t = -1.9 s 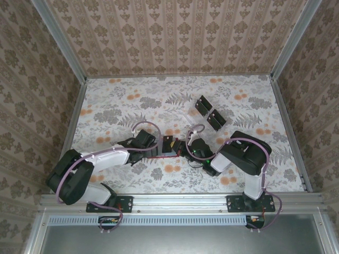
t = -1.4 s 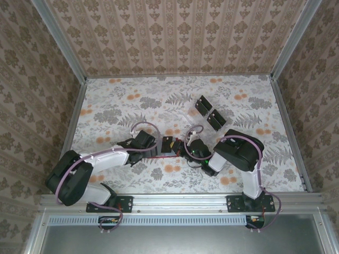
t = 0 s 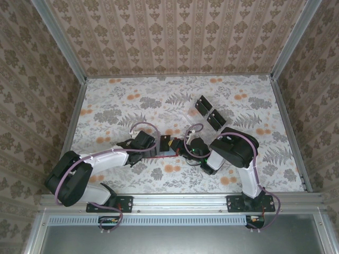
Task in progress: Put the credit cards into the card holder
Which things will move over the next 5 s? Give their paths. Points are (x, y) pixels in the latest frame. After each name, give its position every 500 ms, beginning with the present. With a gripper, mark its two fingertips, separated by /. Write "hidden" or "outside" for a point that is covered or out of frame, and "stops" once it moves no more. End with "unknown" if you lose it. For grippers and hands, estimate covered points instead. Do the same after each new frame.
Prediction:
black credit card: (165, 143) (165, 145) (165, 146) (163, 147) (160, 147) (159, 147) (158, 148) (157, 148) (153, 147) stops
robot's left gripper: (132, 151)/(150, 148) (132, 151)/(150, 148) (132, 151)/(150, 148) (132, 151)/(150, 148) (132, 150)/(151, 148) (128, 150)/(146, 147) (121, 151)/(139, 146) (121, 155)/(139, 150) (122, 154)/(140, 150) (122, 154)/(140, 150) (124, 149)/(142, 145)
robot's right gripper: (169, 143)/(169, 143) (169, 145)/(169, 145) (169, 147)/(169, 147) (168, 147)/(168, 147) (164, 147)/(164, 147) (162, 147)/(166, 149) (167, 147)/(168, 147) (165, 148)/(165, 148) (159, 147)/(160, 147) (156, 147)/(157, 147) (155, 136)/(163, 135)

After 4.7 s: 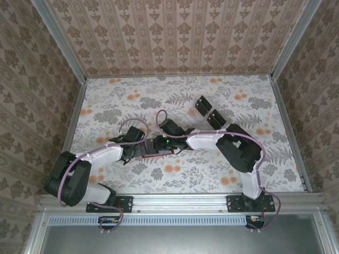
robot's left gripper: (122, 154)/(140, 149) (127, 145)/(145, 140) (137, 143)/(153, 139) (135, 144)/(151, 139) (122, 151)/(140, 147) stops
robot's right gripper: (155, 146)/(159, 146) (162, 136)/(171, 135) (175, 140)/(176, 139) (173, 142)/(179, 141) (165, 145)/(165, 145) (161, 144)/(161, 144) (157, 145)/(157, 145) (159, 142)/(159, 142) (161, 145)/(161, 145) (159, 144)/(159, 144) (156, 144)/(156, 144)

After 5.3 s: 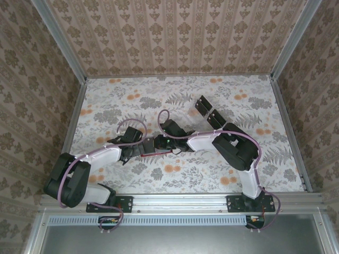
robot's left gripper: (121, 153)/(138, 148) (122, 152)/(139, 147) (121, 150)/(139, 145) (120, 150)/(138, 144) (118, 148)/(136, 143) (119, 149)/(136, 145) (119, 149)/(136, 145) (119, 149)/(137, 145) (120, 149)/(137, 144) (118, 149)/(136, 144) (116, 145)/(134, 141)
robot's right gripper: (155, 144)/(156, 144) (160, 130)/(169, 130) (170, 141)/(179, 140) (170, 139)/(176, 138) (161, 145)/(161, 145) (157, 145)/(157, 145) (155, 143)/(155, 143) (157, 142)/(157, 142) (157, 143)/(157, 143) (154, 143)/(154, 143) (157, 142)/(157, 142)

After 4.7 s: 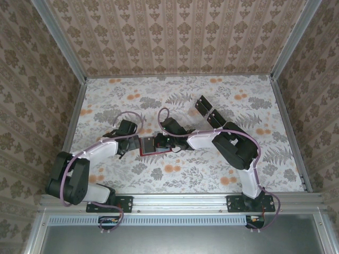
red card holder: (155, 145) (155, 145) (155, 145) (154, 145) (154, 145) (153, 146) (153, 146) (153, 145) (157, 145) (162, 145) (169, 146)
robot's left gripper: (116, 147)/(134, 143) (116, 146)/(134, 142) (117, 146)/(135, 143) (117, 146)/(135, 142) (116, 146)/(133, 141) (118, 140)/(135, 135) (133, 142)/(147, 136) (136, 142)/(150, 136) (139, 138)/(152, 132) (155, 136)/(169, 133) (165, 139)/(179, 136)
robot's right gripper: (155, 143)/(155, 143) (157, 142)/(157, 142) (155, 141)/(155, 141) (153, 142)/(153, 142) (149, 141)/(153, 141) (155, 130)/(165, 130) (168, 139)/(174, 138) (170, 139)/(171, 139) (167, 141)/(167, 141) (173, 140)/(175, 140) (183, 140)/(190, 142)

